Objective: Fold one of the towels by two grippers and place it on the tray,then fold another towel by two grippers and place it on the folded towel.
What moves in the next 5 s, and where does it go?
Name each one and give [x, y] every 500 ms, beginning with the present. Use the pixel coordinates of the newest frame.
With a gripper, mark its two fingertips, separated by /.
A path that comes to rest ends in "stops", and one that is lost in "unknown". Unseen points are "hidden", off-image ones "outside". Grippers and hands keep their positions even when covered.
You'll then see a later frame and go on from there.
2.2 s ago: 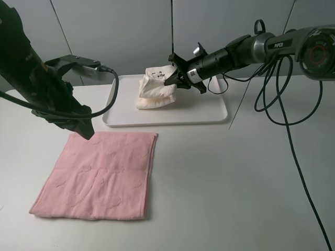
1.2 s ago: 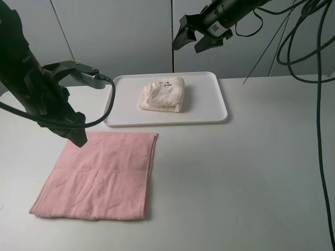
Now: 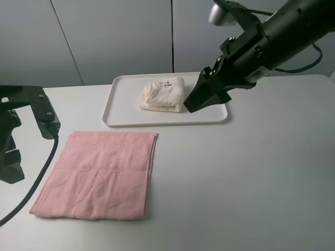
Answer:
left gripper: [12, 183]/[23, 179] [6, 192]/[18, 189] [0, 202]/[13, 199] [0, 232]/[11, 227] [0, 241]/[14, 231] [2, 242]/[26, 225] [6, 240]/[40, 223] [2, 243]/[35, 229] [2, 245]/[34, 231] stops
right gripper: [187, 107]/[192, 111] [168, 144]/[174, 147] [149, 181]/[157, 183] [141, 224]/[156, 226] [131, 206]/[143, 208] [132, 212]/[142, 214] [132, 215]/[143, 216] [132, 214]/[142, 215] [130, 220]/[141, 221] [128, 227]/[140, 228] [128, 234]/[139, 236]

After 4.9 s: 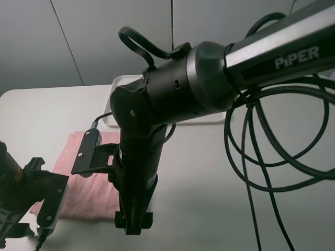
pink towel: [98, 175] [98, 175] [98, 175] [98, 175] [98, 175] [98, 177] [98, 178] [99, 179] [99, 180] [103, 175] [109, 168]
left gripper: [2, 247]/[33, 233] [2, 247]/[34, 233] [2, 247]/[35, 233] [2, 247]/[35, 233] [2, 247]/[35, 233] [2, 246]/[35, 232] [3, 245]/[36, 230] [4, 243]/[40, 221] [5, 240]/[43, 211] [12, 235]/[48, 202] [21, 228]/[53, 194]
right gripper: [127, 233]/[139, 234] [133, 235]/[139, 245] [136, 229]/[138, 250] [138, 220]/[137, 247] [138, 220]/[136, 247] [137, 220]/[135, 249] [137, 220]/[133, 250] [137, 220]/[133, 250] [137, 220]/[133, 250] [143, 209]/[135, 241] [150, 196]/[137, 228]

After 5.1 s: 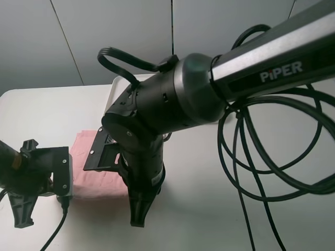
pink towel: [110, 167] [114, 157] [118, 150] [118, 146] stops
left gripper: [24, 226]/[54, 191] [46, 203]/[62, 173] [61, 182]/[70, 156] [71, 162]/[76, 138] [81, 152]/[82, 133] [76, 141]/[79, 132] [64, 140]/[80, 136] [54, 140]/[80, 141] [53, 146]/[78, 147] [54, 151]/[79, 151] [54, 151]/[79, 151]
right gripper: [152, 192]/[137, 225] [159, 183]/[137, 213] [162, 157]/[137, 168] [160, 145]/[133, 155] [159, 138]/[135, 148] [149, 143]/[134, 142] [154, 147]/[146, 146] [158, 150]/[154, 151] [158, 152]/[152, 155] [161, 148]/[151, 154] [175, 129]/[147, 144]

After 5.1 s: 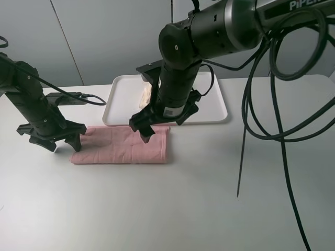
right gripper: [179, 124]/[146, 142] [183, 130]/[149, 139] [174, 139]/[140, 142] [173, 142]/[140, 144] [172, 144]/[141, 145] [169, 144]/[146, 145] [168, 145]/[149, 146] [168, 145]/[149, 146] [163, 145]/[150, 147] [156, 146]/[153, 148] [150, 141]/[146, 143]

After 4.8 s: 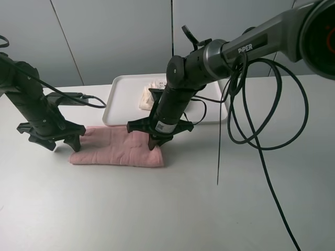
pink towel: [117, 146] [113, 143] [103, 141] [99, 143] [98, 144] [96, 146] stops
left gripper: [53, 150]/[78, 151] [53, 150]/[78, 151] [53, 150]/[78, 151] [53, 150]/[78, 151] [53, 150]/[78, 151] [53, 150]/[78, 151] [53, 150]/[78, 152] [53, 151]/[78, 152] [53, 151]/[78, 152] [51, 148]/[76, 150] [47, 142]/[72, 144]
right gripper: [154, 147]/[151, 150] [142, 132]/[139, 134] [120, 124]/[116, 125] [101, 131]/[98, 130] [97, 131]/[93, 130] [92, 142]/[88, 140] [89, 141]/[86, 140] [89, 139]/[86, 137] [90, 137]/[86, 134] [92, 136]/[86, 133] [94, 137]/[84, 131]

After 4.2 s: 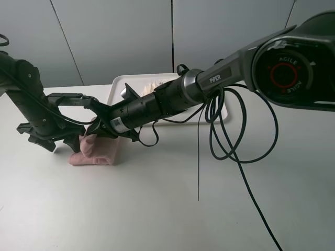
pink towel: [95, 145] [95, 145] [95, 144] [95, 144] [93, 143] [91, 142] [91, 142] [91, 142] [88, 143] [86, 145] [88, 140]
left gripper: [53, 152]/[77, 153] [49, 145]/[74, 147] [46, 139]/[71, 141] [43, 128]/[69, 131] [43, 120]/[69, 123] [43, 121]/[69, 124] [44, 121]/[69, 124] [44, 120]/[70, 124] [44, 120]/[70, 123] [47, 121]/[72, 124] [51, 123]/[75, 125]
right gripper: [90, 136]/[86, 133] [93, 137]/[85, 132] [96, 137]/[83, 130] [96, 138]/[80, 129] [95, 134]/[74, 122] [108, 134]/[81, 122] [125, 143]/[97, 134] [123, 146]/[98, 138] [114, 148]/[98, 144] [108, 148]/[99, 147] [107, 140]/[102, 141]

